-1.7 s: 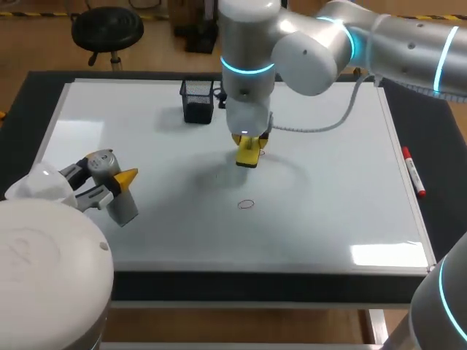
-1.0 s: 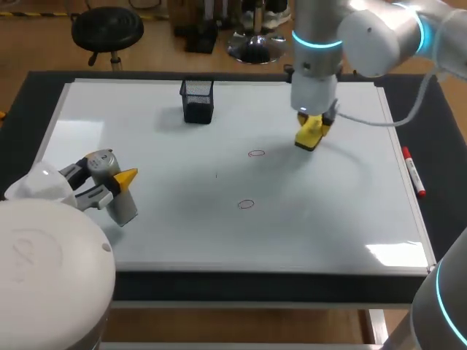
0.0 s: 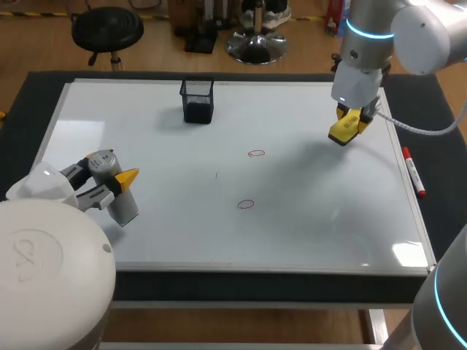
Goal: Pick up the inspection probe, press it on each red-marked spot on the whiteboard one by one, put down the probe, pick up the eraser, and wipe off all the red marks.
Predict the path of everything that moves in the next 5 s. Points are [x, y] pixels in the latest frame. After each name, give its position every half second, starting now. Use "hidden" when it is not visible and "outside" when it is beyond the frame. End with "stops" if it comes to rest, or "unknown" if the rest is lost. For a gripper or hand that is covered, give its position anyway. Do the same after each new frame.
gray inspection probe: [114, 188] [114, 188] [127, 174] [157, 153] [191, 133] [221, 120] [239, 119] [251, 119] [255, 120] stops
robot's left gripper: [117, 161] [117, 161] [130, 151] [162, 127] [200, 109] [233, 98] [257, 98] [264, 101] [268, 101] stops

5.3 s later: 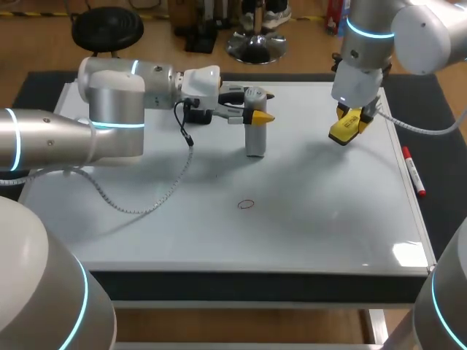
gray inspection probe: [255, 122] [255, 122] [254, 111] [253, 93] [252, 72] [250, 52] [243, 42] [236, 36] [238, 35] stops
robot's left gripper: [268, 104] [268, 104] [268, 96] [267, 75] [267, 51] [263, 33] [254, 22] [248, 20] [249, 18] [253, 17] [253, 17]

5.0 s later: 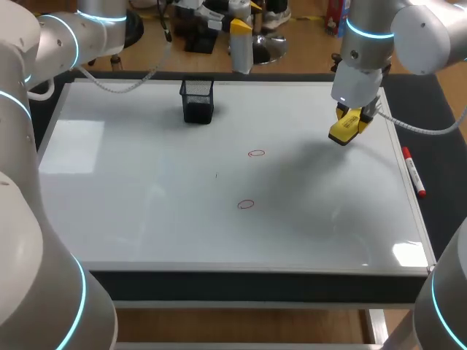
yellow whiteboard eraser: [349, 125] [322, 125] [288, 133] [260, 141] [251, 147] [252, 150] [266, 151] [277, 152] [301, 136] [335, 135] [347, 136]
robot's right gripper: [352, 124] [325, 122] [289, 124] [257, 138] [246, 144] [251, 148] [267, 149] [279, 148] [302, 133] [337, 132] [350, 134]

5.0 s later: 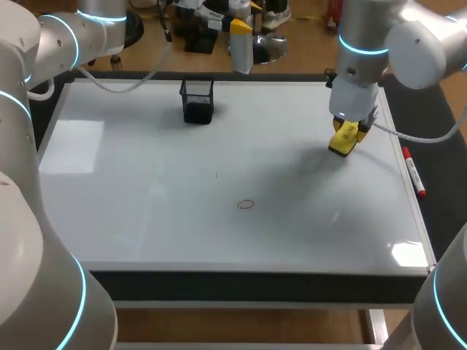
gray inspection probe: [241, 34] [241, 34] [244, 35] [244, 46] [238, 66] [234, 87] [231, 110] [235, 133] [236, 149] [241, 159] [245, 166]
robot's left gripper: [253, 17] [253, 17] [256, 18] [256, 29] [250, 45] [243, 74] [241, 98] [244, 122] [248, 139] [253, 149] [254, 156]

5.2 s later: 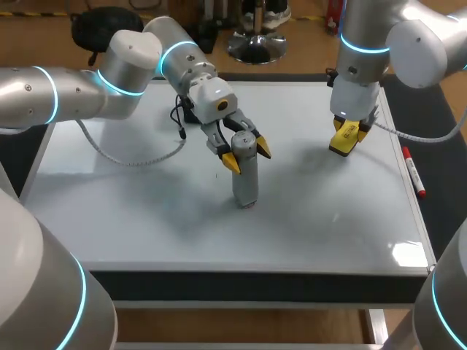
gray inspection probe: [245, 168] [244, 172] [244, 172] [244, 172] [237, 163] [223, 141] [208, 120] [186, 104] [166, 96] [146, 93] [137, 92]
robot's left gripper: [255, 160] [255, 163] [255, 164] [254, 164] [252, 162] [237, 134] [216, 110] [193, 92] [172, 81] [152, 78] [144, 79]

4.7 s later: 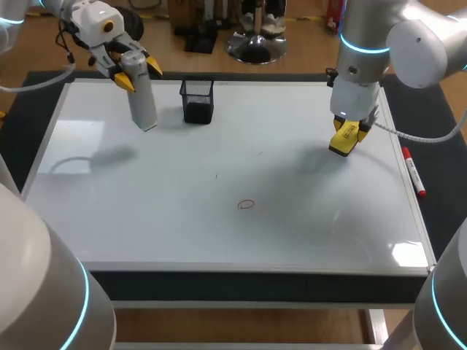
yellow whiteboard eraser: [347, 136] [347, 136] [347, 136] [336, 140] [304, 154] [269, 174] [244, 189] [237, 198] [245, 201] [257, 200] [266, 198]
robot's right gripper: [350, 134] [350, 134] [350, 134] [343, 136] [307, 147] [269, 172] [242, 183] [237, 193] [243, 197] [260, 197] [267, 194]

